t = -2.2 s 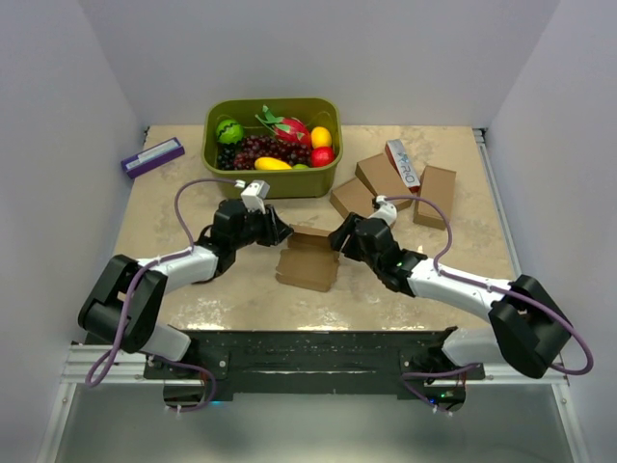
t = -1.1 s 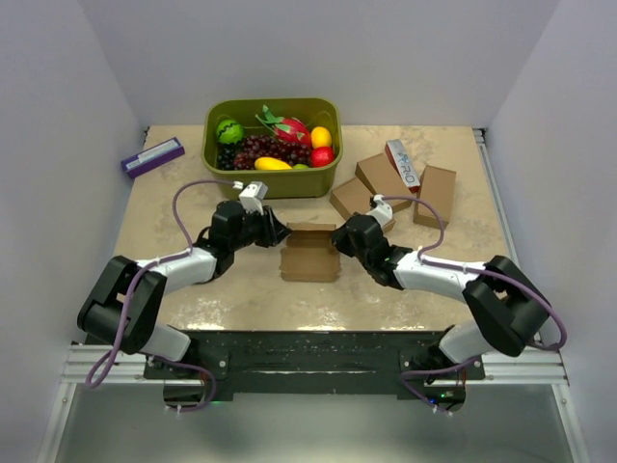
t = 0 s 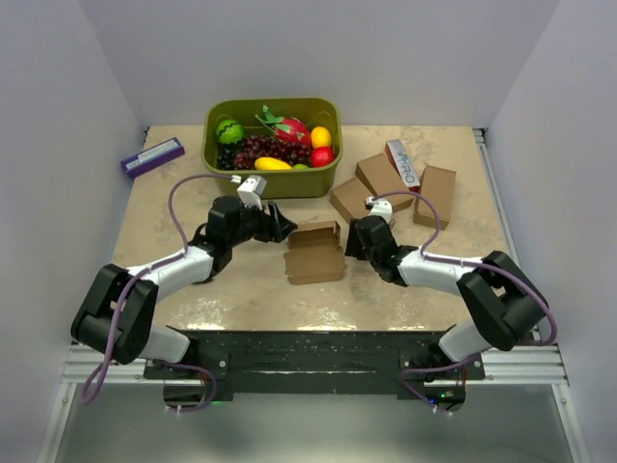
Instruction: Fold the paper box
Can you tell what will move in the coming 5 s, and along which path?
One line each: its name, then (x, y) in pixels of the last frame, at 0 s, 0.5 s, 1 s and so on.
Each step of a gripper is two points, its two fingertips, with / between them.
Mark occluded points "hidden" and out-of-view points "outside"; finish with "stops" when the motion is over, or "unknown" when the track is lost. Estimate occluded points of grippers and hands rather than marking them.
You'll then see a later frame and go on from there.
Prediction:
robot's left gripper: (279, 221)/(296, 225) (300, 213)/(314, 223) (306, 220)/(317, 230) (312, 224)/(317, 229) (313, 225)/(316, 230) (314, 227)/(317, 232) (314, 227)/(317, 232) (312, 224)/(317, 232) (313, 226)/(319, 237) (313, 225)/(319, 235) (314, 224)/(319, 231)
robot's right gripper: (348, 242)/(365, 243) (337, 237)/(352, 235) (331, 234)/(344, 230) (321, 232)/(332, 227) (316, 236)/(324, 231) (315, 238)/(322, 233) (317, 236)/(322, 233) (318, 234)/(322, 232) (320, 231)/(320, 230) (322, 228)/(323, 228) (327, 227)/(327, 227)

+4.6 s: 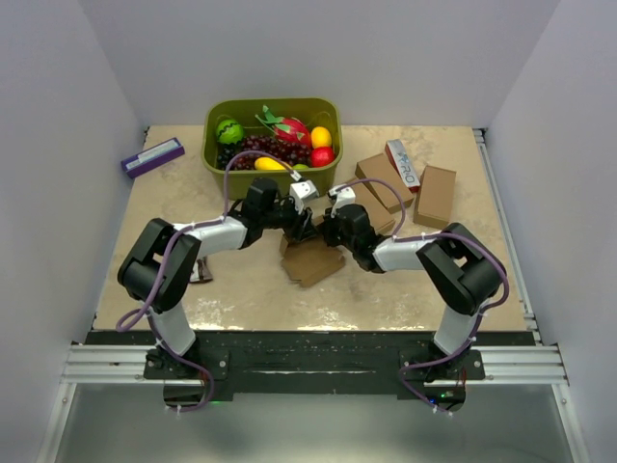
brown foldable paper box: (312, 252) (315, 252) (325, 251) (323, 248) (321, 247) (325, 247) (331, 247) stops
robot's left gripper: (314, 224)/(319, 233) (314, 224)/(319, 231) (309, 234)/(315, 240) (304, 243)/(310, 246) (304, 244)/(310, 247) (298, 230)/(316, 241) (267, 197)/(295, 211) (246, 198)/(275, 219) (241, 213)/(270, 230) (191, 235)/(222, 231) (191, 257)/(202, 255)
robot's right gripper: (324, 227)/(324, 227) (328, 227)/(328, 227) (335, 227)/(355, 226) (344, 248)/(370, 251) (332, 262)/(351, 269) (330, 255)/(333, 256) (341, 216)/(341, 216) (360, 244)/(360, 244) (340, 244)/(363, 232) (319, 185)/(351, 174) (323, 189)/(353, 177)

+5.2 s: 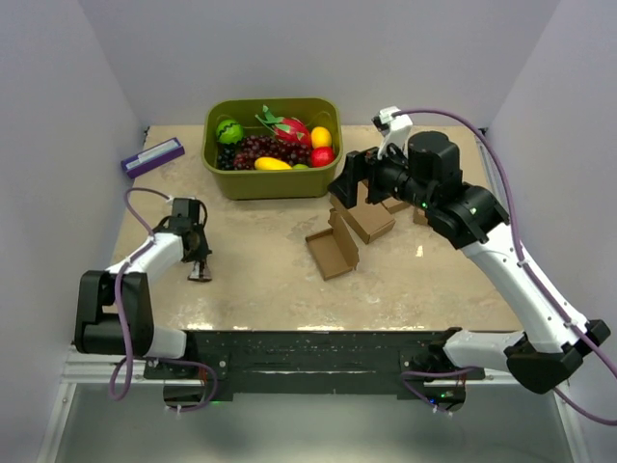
dark snack packet: (200, 265) (263, 241) (318, 244) (327, 240) (330, 245) (328, 251) (327, 251) (327, 251) (327, 251) (330, 256) (333, 258)
robot's left gripper: (199, 256)/(200, 256) (262, 234)/(262, 234) (312, 238)/(312, 238) (326, 230)/(327, 229) (323, 239)/(325, 237) (318, 240)/(335, 229) (273, 210)/(293, 202) (219, 192)/(246, 193) (218, 195)/(245, 198) stops
robot's right gripper: (330, 185)/(361, 172) (334, 189)/(366, 179) (348, 188)/(380, 179) (351, 189)/(384, 181) (352, 192)/(385, 183) (352, 194)/(385, 185) (346, 221)/(364, 216) (308, 233)/(313, 231) (321, 235)/(322, 235) (323, 237)/(323, 237) (311, 234)/(321, 232)

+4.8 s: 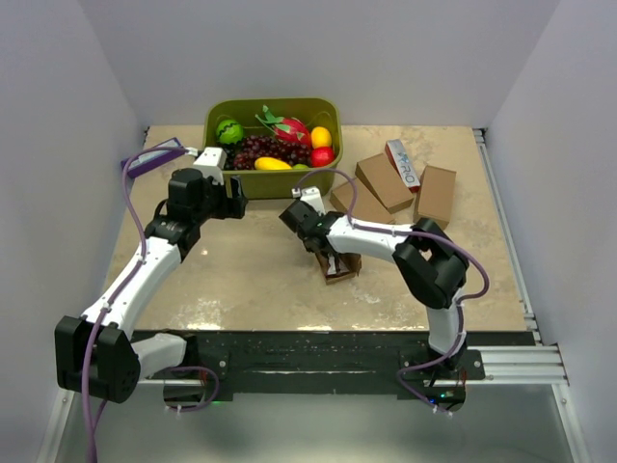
brown foldable paper box: (336, 255) (336, 255) (334, 254) (323, 254) (312, 254) (307, 253) (307, 252) (307, 252) (308, 252) (313, 249) (320, 244)
dark snack packet: (333, 258) (333, 258) (330, 259) (318, 260) (308, 260) (304, 260) (304, 260) (304, 260) (304, 261) (311, 257) (320, 252)
robot's left gripper: (219, 196)/(246, 199) (224, 197)/(250, 201) (226, 197)/(252, 202) (228, 198)/(253, 203) (240, 201)/(263, 208) (263, 210)/(280, 223) (281, 224)/(294, 242) (283, 216)/(295, 231) (290, 222)/(297, 231) (297, 225)/(297, 225) (301, 218)/(301, 218)
robot's right gripper: (320, 240)/(321, 239) (308, 222)/(338, 216) (343, 234)/(362, 228) (327, 231)/(328, 230) (293, 238)/(303, 223) (322, 243)/(346, 228) (327, 252)/(349, 242) (328, 255)/(343, 249) (330, 253)/(337, 250) (339, 243)/(339, 243) (345, 227)/(345, 227)

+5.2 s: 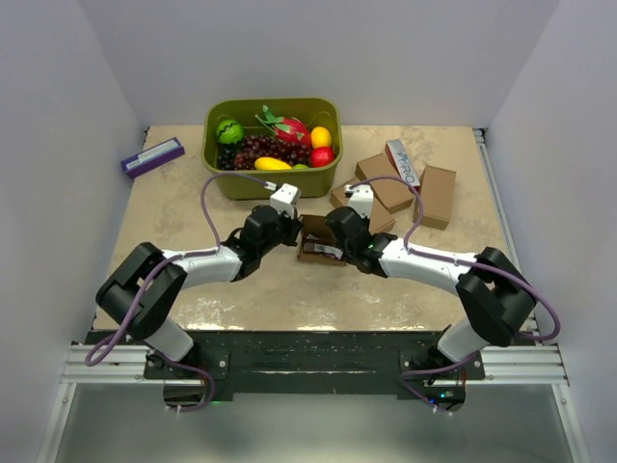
brown foldable paper box: (323, 241) (322, 247) (321, 256) (326, 265) (326, 266) stops
dark snack packet: (324, 249) (323, 253) (321, 256) hidden hidden (327, 269) hidden hidden hidden hidden hidden
robot's left gripper: (303, 223)/(303, 223) (304, 230)/(304, 230) (304, 242)/(304, 242) (308, 252)/(308, 252) (306, 254)/(306, 254) (305, 255)/(305, 255) (306, 257)/(306, 257) (302, 270)/(307, 272) (282, 281)/(300, 291) (286, 262)/(302, 269) (308, 268)/(319, 272)
robot's right gripper: (347, 228)/(348, 228) (348, 235)/(349, 235) (349, 244)/(349, 244) (351, 262)/(355, 263) (340, 263)/(364, 266) (343, 269)/(363, 267) (322, 251)/(336, 252) (321, 264)/(334, 265) stops

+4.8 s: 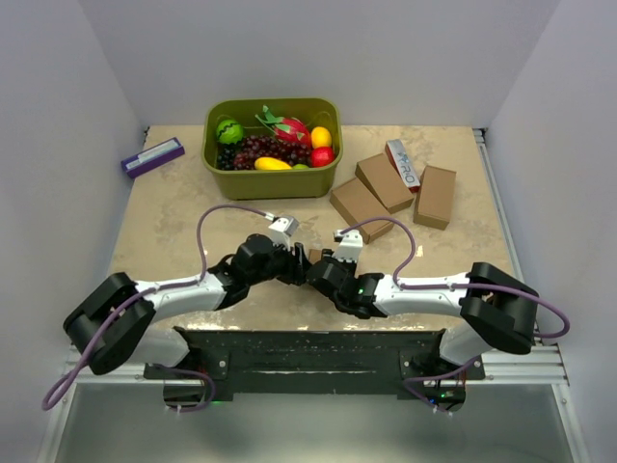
brown foldable paper box: (330, 269) (330, 269) (332, 268) (333, 269) (331, 269) (327, 268) (336, 269) (354, 271) (367, 273) (366, 271) (354, 272)
robot's left gripper: (307, 265)/(318, 270) (306, 265)/(318, 269) (303, 268)/(312, 270) (300, 264)/(315, 269) (295, 255)/(316, 261) (289, 248)/(310, 254) (284, 256)/(304, 259) (295, 262)/(311, 264) (317, 250)/(331, 255) (347, 241)/(364, 253) (345, 245)/(363, 257)
robot's right gripper: (322, 268)/(334, 269) (321, 269)/(334, 270) (321, 271)/(334, 272) (341, 251)/(368, 256) (347, 267)/(367, 273) (349, 265)/(351, 266) (353, 265)/(353, 265) (361, 274)/(361, 274) (361, 274)/(361, 274) (366, 270)/(366, 270) (361, 264)/(361, 264)

